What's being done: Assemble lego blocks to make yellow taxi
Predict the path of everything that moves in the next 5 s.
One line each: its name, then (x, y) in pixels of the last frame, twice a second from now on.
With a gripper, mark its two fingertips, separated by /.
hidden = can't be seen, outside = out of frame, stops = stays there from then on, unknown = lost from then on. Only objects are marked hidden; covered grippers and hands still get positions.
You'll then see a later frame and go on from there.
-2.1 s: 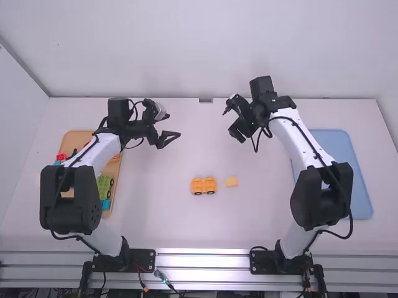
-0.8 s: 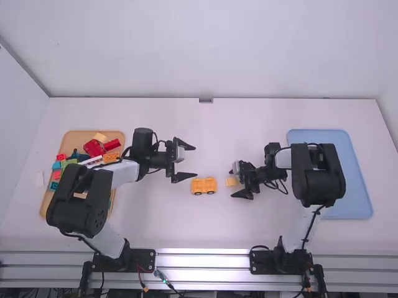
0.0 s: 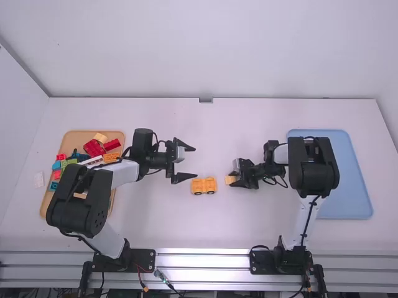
small curved yellow lego block: (231, 180) (231, 180) (225, 175) (218, 175) (213, 179) stops
robot's left gripper: (195, 150)/(197, 175) (200, 166)/(201, 190) (198, 173)/(200, 197) (206, 174)/(207, 195) (205, 177)/(206, 192) stops
robot's right gripper: (230, 184)/(229, 176) (231, 187)/(230, 180) (225, 177)/(223, 169) (213, 181)/(212, 174) (210, 184)/(209, 177) (210, 185)/(210, 178) (210, 184)/(210, 177) (211, 184)/(210, 177) (212, 187)/(212, 172) (209, 175)/(209, 175) (209, 177)/(209, 177)

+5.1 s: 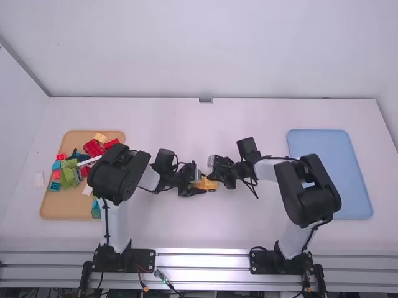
yellow lego car base with wheels: (205, 184) (205, 184) (205, 183) (205, 182) (206, 179) stops
robot's left gripper: (205, 178)/(206, 191) (206, 178)/(206, 191) (205, 178)/(206, 191) (205, 174)/(206, 188) (207, 167)/(206, 186) (204, 163)/(205, 185) (169, 144)/(179, 166) (97, 130)/(120, 122) (92, 131)/(110, 117) (99, 136)/(110, 126) (98, 138)/(109, 129)
robot's right gripper: (208, 178)/(208, 178) (209, 179)/(209, 179) (208, 178)/(208, 178) (215, 163)/(220, 140) (218, 166)/(226, 144) (219, 166)/(227, 143) (219, 164)/(227, 142) (218, 161)/(226, 138) stops

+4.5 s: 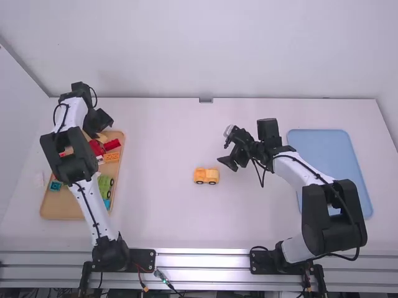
small curved yellow lego block: (100, 138) hidden hidden hidden hidden hidden hidden hidden (176, 173) (177, 174) (178, 176)
robot's left gripper: (99, 136)/(110, 126) (98, 138)/(109, 129) (98, 142)/(108, 132) (100, 141)/(107, 135) (99, 141)/(105, 136) (97, 140)/(102, 136) (97, 136)/(103, 133) (129, 133)/(136, 133) (172, 164)/(173, 170) (178, 174)/(177, 180) (179, 170)/(178, 182)

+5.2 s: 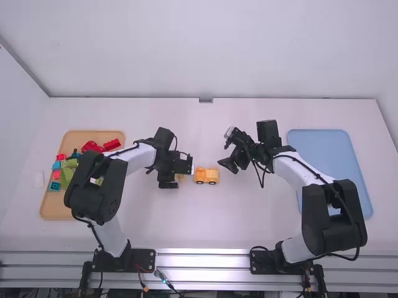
small curved yellow lego block: (179, 176) (180, 176) (180, 176) (180, 173) (180, 172) (179, 173) (181, 172) (185, 172) (192, 170) (198, 169) (200, 172)
robot's left gripper: (179, 165)/(177, 187) (179, 163)/(177, 185) (183, 159)/(181, 183) (186, 165)/(183, 187) (185, 169)/(184, 179) (181, 169)/(181, 177) (183, 171)/(183, 175) (184, 171)/(183, 177) (189, 166)/(188, 172) (199, 166)/(199, 173) (201, 169)/(200, 176)
robot's right gripper: (219, 161)/(230, 142) (219, 161)/(229, 141) (218, 168)/(226, 147) (213, 180)/(217, 156) (211, 184)/(214, 160) (212, 185)/(215, 162) (212, 185)/(215, 162) (212, 184)/(216, 162) (210, 186)/(213, 165) (205, 185)/(207, 166) (205, 183)/(206, 169)

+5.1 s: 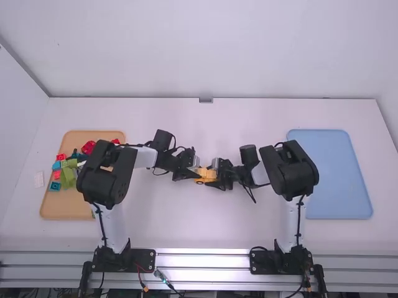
robot's left gripper: (202, 170)/(201, 176) (201, 166)/(200, 184) (201, 155)/(201, 172) (201, 167)/(201, 167) (204, 170)/(204, 170) (202, 161)/(204, 175) (203, 160)/(204, 172) (202, 173)/(202, 173) (202, 174)/(202, 174) (204, 176)/(204, 176) (204, 170)/(204, 191)

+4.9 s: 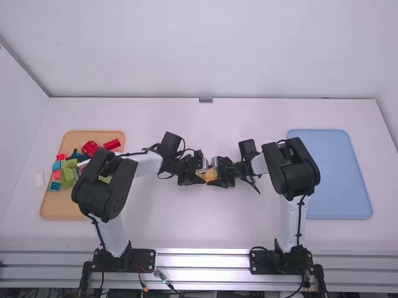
robot's left gripper: (205, 172)/(205, 183) (181, 130)/(189, 155) (126, 127)/(147, 135) (98, 142)/(122, 139) (98, 145)/(121, 141) (106, 155)/(124, 139) (106, 169)/(116, 148) (106, 167)/(116, 146) (107, 167)/(117, 146) (109, 165)/(117, 149) (111, 166)/(118, 151)
robot's right gripper: (207, 183)/(206, 170) (206, 184)/(205, 171) (209, 185)/(211, 166) (221, 175)/(226, 155) (219, 173)/(225, 153) (218, 169)/(224, 149) stops

